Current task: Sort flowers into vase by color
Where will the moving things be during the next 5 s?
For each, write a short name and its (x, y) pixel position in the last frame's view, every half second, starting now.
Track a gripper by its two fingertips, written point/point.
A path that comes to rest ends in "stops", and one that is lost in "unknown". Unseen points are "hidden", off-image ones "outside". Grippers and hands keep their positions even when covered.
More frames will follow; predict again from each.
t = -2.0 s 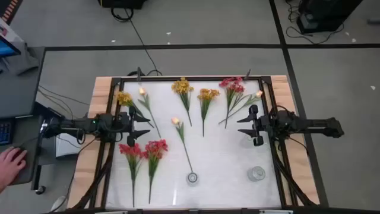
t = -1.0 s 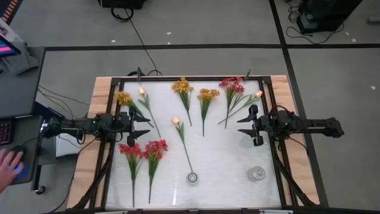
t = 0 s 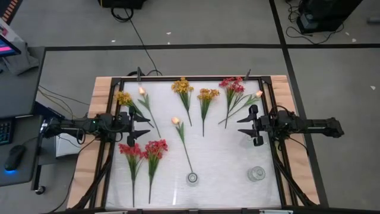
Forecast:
robot's left gripper: (151, 122)/(151, 131) (151, 122)/(151, 131) (151, 122)/(151, 131) (151, 122)/(151, 131) (151, 121)/(150, 130) (149, 120)/(146, 123) (133, 110)/(122, 107) (138, 109)/(134, 110) (148, 131)/(153, 133) (145, 153)/(154, 155) (148, 167)/(157, 167)

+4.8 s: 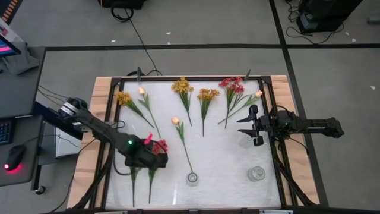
red flower bunch: (154, 161) (154, 161) (155, 161) (156, 161) (157, 159) (167, 141) (172, 140) (177, 138) (180, 137) (175, 144) (170, 150)
robot's left gripper: (148, 165)/(158, 165) (148, 167)/(157, 168) (149, 168)/(159, 168) (152, 168)/(155, 168) (154, 167)/(156, 167) (164, 148)/(165, 149) (176, 131)/(177, 132) (184, 132)/(183, 134) (183, 140)/(182, 142) (182, 150)/(181, 151) (176, 157)/(176, 158)

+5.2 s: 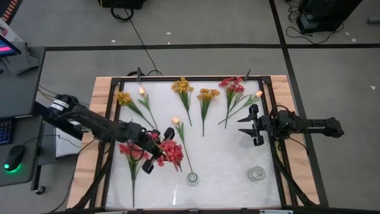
red flower bunch: (169, 152) (176, 158) (186, 162) (210, 162) (225, 148) (227, 146) (225, 144) (224, 139) (224, 122) (225, 112) (225, 102)
robot's left gripper: (179, 161)/(179, 162) (185, 164)/(184, 164) (193, 168)/(193, 169) (217, 169)/(216, 169) (227, 148)/(227, 148) (221, 153)/(221, 154) (219, 148)/(219, 149) (221, 148)/(221, 148) (224, 136)/(224, 136) (226, 125)/(226, 125) (225, 113)/(225, 113)
robot's right gripper: (238, 129)/(237, 121) (238, 129)/(237, 121) (238, 129)/(237, 121) (238, 129)/(237, 121) (238, 129)/(237, 121) (238, 129)/(237, 121) (238, 129)/(237, 121) (238, 129)/(237, 121) (260, 114)/(253, 111) (249, 115)/(245, 111) (229, 124)/(227, 120)

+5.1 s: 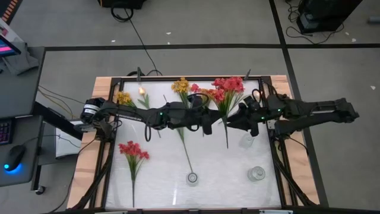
red flower bunch: (224, 100) (226, 106) (226, 107) (225, 104) (225, 101) (227, 101) (230, 102) (266, 110) (279, 118) (286, 124) (293, 131)
robot's left gripper: (225, 113)/(225, 113) (225, 119)/(225, 120) (225, 121)/(225, 121) (224, 115)/(224, 115) (224, 114)/(224, 115) (224, 118)/(225, 119) (209, 108)/(212, 113) (199, 122)/(201, 128) (195, 128)/(198, 134) (193, 128)/(196, 134) (193, 124)/(196, 131)
robot's right gripper: (227, 124)/(225, 120) (225, 126)/(223, 122) (228, 133)/(225, 129) (226, 127)/(223, 123) (222, 125)/(221, 122) (223, 126)/(223, 126) (231, 127)/(231, 127) (258, 135)/(258, 135) (268, 138)/(268, 138) (273, 136)/(273, 135) (280, 143)/(280, 143)

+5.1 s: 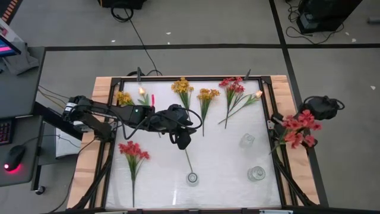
red flower bunch: (294, 132) (290, 134) (280, 141) (278, 145) (277, 148) (276, 151) (277, 153) (276, 155) (275, 158) (278, 161) (280, 164)
robot's right gripper: (279, 145)/(279, 145) (275, 151)/(274, 151) (268, 157)/(267, 157) (267, 160)/(267, 160) (267, 161)/(266, 161) (265, 165)/(264, 164) (267, 167)/(265, 165) (270, 168)/(263, 164) (274, 170)/(265, 166) (279, 173)/(266, 168) (287, 171)/(271, 164)

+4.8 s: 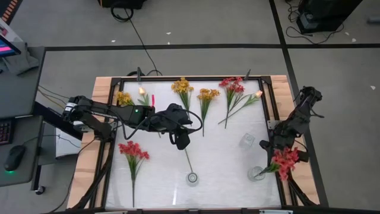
robot's right gripper: (285, 173)/(269, 167) (289, 168)/(273, 162) (293, 168)/(278, 162) (295, 158)/(279, 151) (301, 145)/(284, 137) (305, 108)/(289, 98) (299, 68)/(295, 57) (282, 70)/(290, 57) (276, 76)/(284, 64) (273, 84)/(278, 73) (280, 114)/(273, 102)

